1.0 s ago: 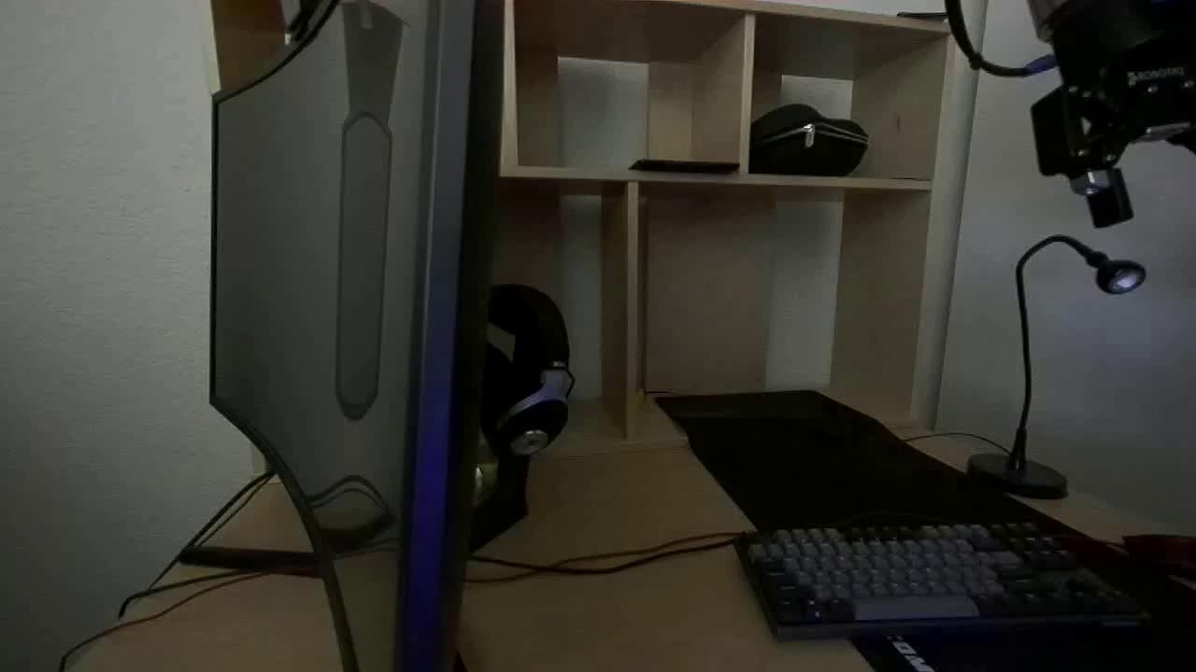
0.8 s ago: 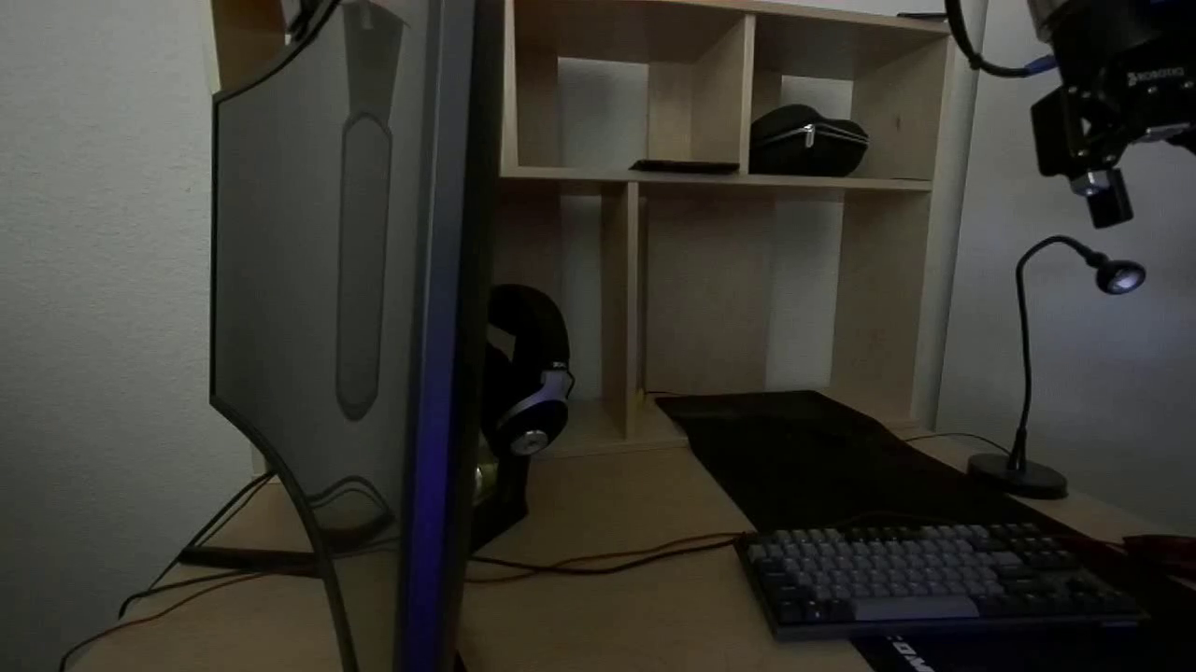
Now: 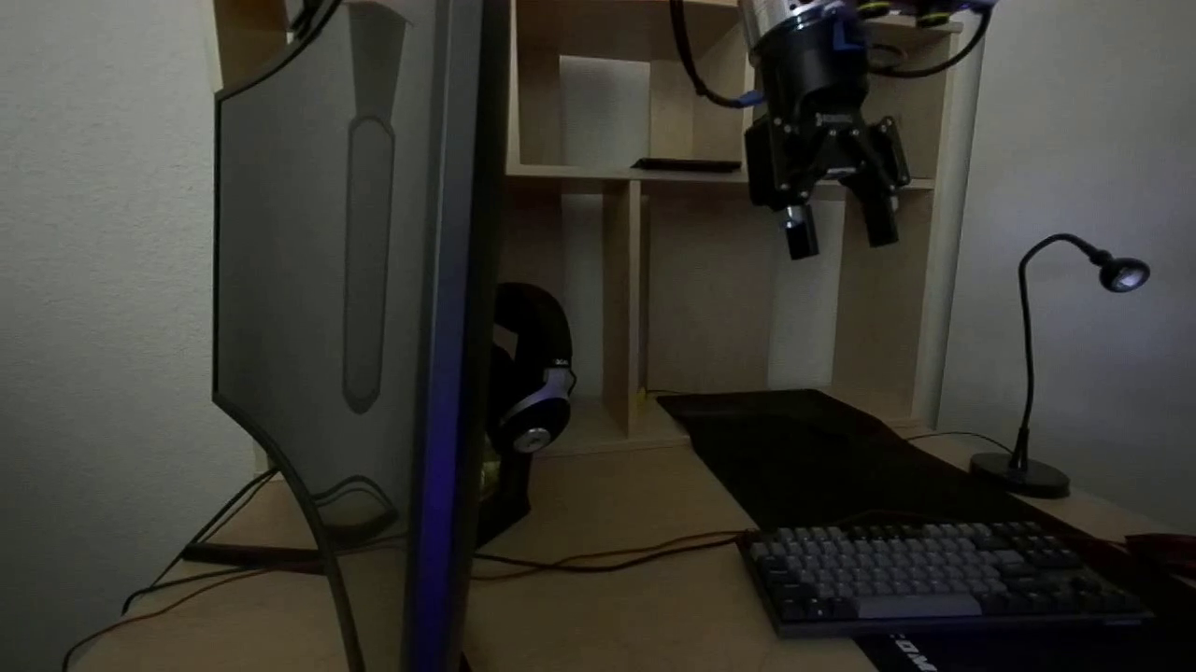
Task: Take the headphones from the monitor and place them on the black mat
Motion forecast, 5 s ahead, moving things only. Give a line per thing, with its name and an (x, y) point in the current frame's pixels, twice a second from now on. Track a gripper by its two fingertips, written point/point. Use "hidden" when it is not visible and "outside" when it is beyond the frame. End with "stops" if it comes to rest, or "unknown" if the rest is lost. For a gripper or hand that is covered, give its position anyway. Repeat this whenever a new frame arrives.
black and silver headphones: (518, 371) (518, 371) (518, 371) (518, 371) (518, 371) (518, 371) (521, 373) (538, 329) (524, 313) (502, 306) (480, 299)
gripper: (879, 246)/(810, 257) (814, 273)/(746, 280) (690, 267)/(628, 262) (644, 330)/(583, 327) (564, 318)/(505, 314) (562, 313)/(510, 314) (557, 322)/(530, 322) (577, 286)/(550, 276) (582, 248)/(556, 232) (566, 282)/(538, 267) (520, 240)/(490, 227)

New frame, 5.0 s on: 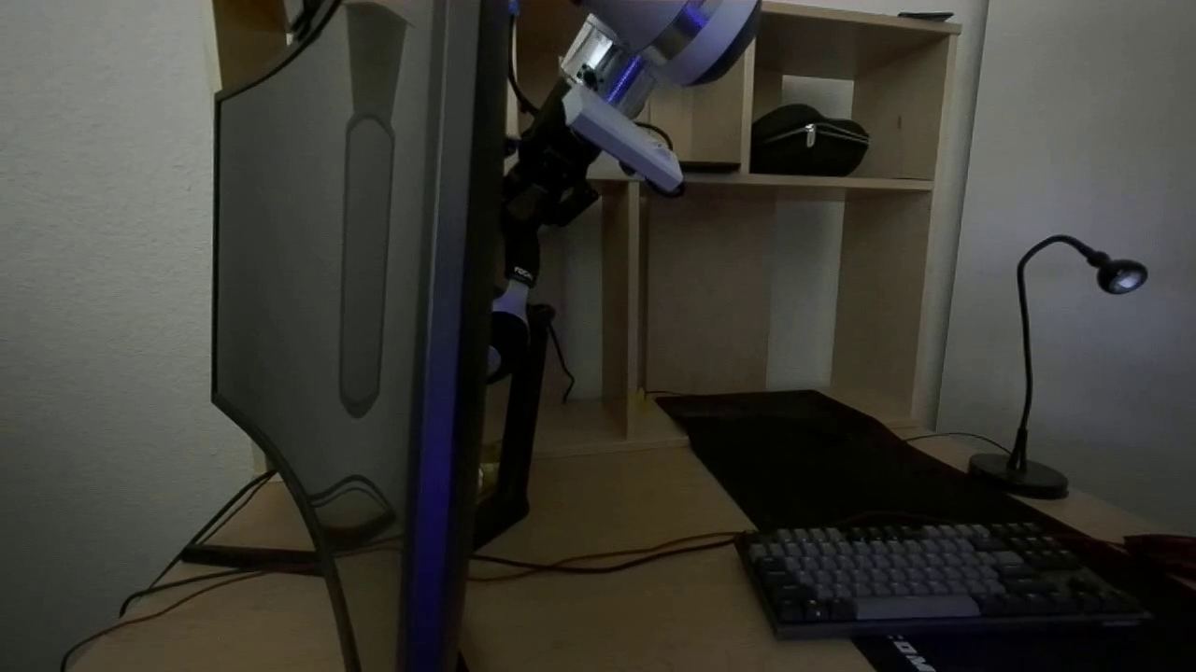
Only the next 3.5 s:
black and silver headphones: (480, 299) (522, 248) (631, 202) (738, 273) (747, 373) (755, 394) (787, 400) (795, 404)
gripper: (520, 240)/(490, 227) (556, 195)/(527, 186) (676, 115)/(646, 104) (791, 228)/(759, 222) (785, 318)/(754, 311) (799, 342)/(771, 333) (838, 355)/(814, 345) (849, 366)/(826, 357)

